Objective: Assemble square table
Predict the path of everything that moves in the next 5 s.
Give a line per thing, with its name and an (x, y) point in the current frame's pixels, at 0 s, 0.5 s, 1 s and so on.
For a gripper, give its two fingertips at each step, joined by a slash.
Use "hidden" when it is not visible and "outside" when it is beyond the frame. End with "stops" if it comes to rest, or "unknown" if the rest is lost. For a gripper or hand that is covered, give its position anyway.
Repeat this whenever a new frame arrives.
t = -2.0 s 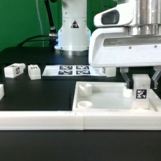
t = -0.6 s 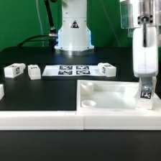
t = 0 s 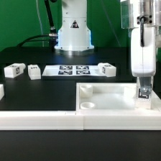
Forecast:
gripper: (147, 85)/(146, 92) (154, 68)/(157, 74) (154, 63)/(158, 67) (154, 63)/(158, 67) (148, 56)/(157, 58) (145, 58)/outside (136, 62)/(160, 63) (128, 64)/(155, 64) (119, 62)/(143, 61) (111, 65)/(132, 63) (109, 65)/(129, 63)

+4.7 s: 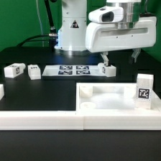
white table leg: (107, 69) (107, 69) (107, 69) (107, 69) (108, 69) (107, 65) (107, 62) (106, 56) (104, 48) (100, 48) (97, 51)
gripper: (110, 65)/(130, 63) (103, 67)/(123, 64) (102, 64)/(121, 62) (101, 68)/(120, 67) (100, 69)/(119, 68) (102, 70)/(114, 69) (104, 69)/(112, 69) (103, 52)/(113, 52) (99, 43)/(110, 43) (94, 23)/(107, 23) (92, 34)/(105, 33)

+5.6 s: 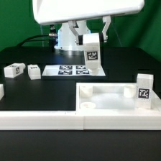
white square tabletop: (115, 99) (114, 98) (114, 98) (114, 98) (114, 98) (114, 98) (114, 98) (113, 98) (112, 98) (111, 98) (111, 98)
white table leg: (144, 92) (144, 91) (143, 91) (143, 91) (143, 91) (143, 91) (143, 91) (143, 91) (142, 91) stops
white table leg: (92, 54) (87, 54) (85, 54) (86, 59) (90, 70) (93, 73) (92, 73) (90, 77) (88, 83) (86, 88) (86, 89)
gripper: (84, 44)/(99, 42) (79, 43)/(94, 42) (79, 43)/(95, 42) (74, 45)/(90, 45) (81, 57)/(96, 57) (86, 62)/(101, 62) (83, 58)/(99, 58) (82, 68)/(96, 69) (80, 74)/(94, 75) (80, 77)/(94, 78) (71, 76)/(103, 78)

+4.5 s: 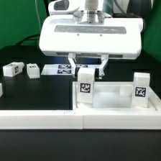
white square tabletop: (111, 98) (111, 98) (111, 98) (111, 98) (111, 98) (111, 98) (111, 98) (114, 98) stops
white table leg: (141, 91) (141, 91) (141, 91) (141, 91) (141, 91) (141, 91) (141, 91) (144, 91) stops
white table leg: (86, 88) (86, 89) (86, 89) (86, 89) (85, 89) (84, 89) (84, 89) (88, 89) (89, 90) stops
gripper: (80, 77)/(94, 78) (71, 76)/(103, 78) (70, 78)/(103, 79) (66, 71)/(99, 70) (68, 73)/(100, 72) (68, 82)/(99, 81) (76, 82)/(90, 82) (81, 82)/(92, 83) (87, 82)/(89, 85) (84, 77)/(102, 83) (78, 79)/(105, 82)

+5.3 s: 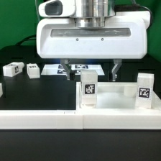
gripper: (75, 80)/(108, 81) (81, 80)/(101, 81) (85, 80)/(96, 83) (91, 80)/(92, 84) (87, 78)/(98, 86) (81, 78)/(104, 83) (75, 84)/(107, 86) (84, 84)/(97, 86) (88, 82)/(95, 86) (93, 83)/(91, 87) (87, 81)/(101, 90)

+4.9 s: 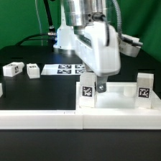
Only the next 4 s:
gripper: (91, 81)/(99, 90) (82, 82)/(104, 89) (70, 85)/(102, 86) (80, 85)/(93, 87) (82, 84)/(87, 88) (87, 83)/(83, 88) (87, 82)/(93, 91) (86, 82)/(105, 89) (80, 84)/(110, 88)

